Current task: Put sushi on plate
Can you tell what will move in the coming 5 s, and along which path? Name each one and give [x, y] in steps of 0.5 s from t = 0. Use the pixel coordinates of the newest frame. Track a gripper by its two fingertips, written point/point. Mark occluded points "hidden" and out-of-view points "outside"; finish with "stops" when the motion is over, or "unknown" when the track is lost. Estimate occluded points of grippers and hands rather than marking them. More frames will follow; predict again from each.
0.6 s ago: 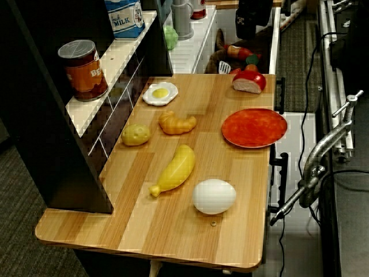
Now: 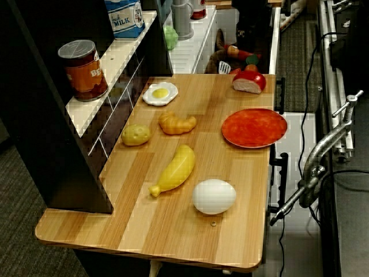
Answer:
red and pink toy sushi: [249, 82] [249, 82] [249, 82] [249, 82] [248, 80] [244, 76] [235, 59] [245, 81] [255, 102] [259, 112] [258, 115]
black robot gripper: [244, 50]/[261, 36] [242, 61]/[258, 47] [239, 72]/[256, 58] [237, 84]/[253, 69] [235, 86]/[250, 70] [232, 84]/[246, 65] [220, 69]/[236, 50] [230, 90]/[246, 71] [239, 111]/[256, 91] [243, 120]/[259, 101] [241, 121]/[258, 102]

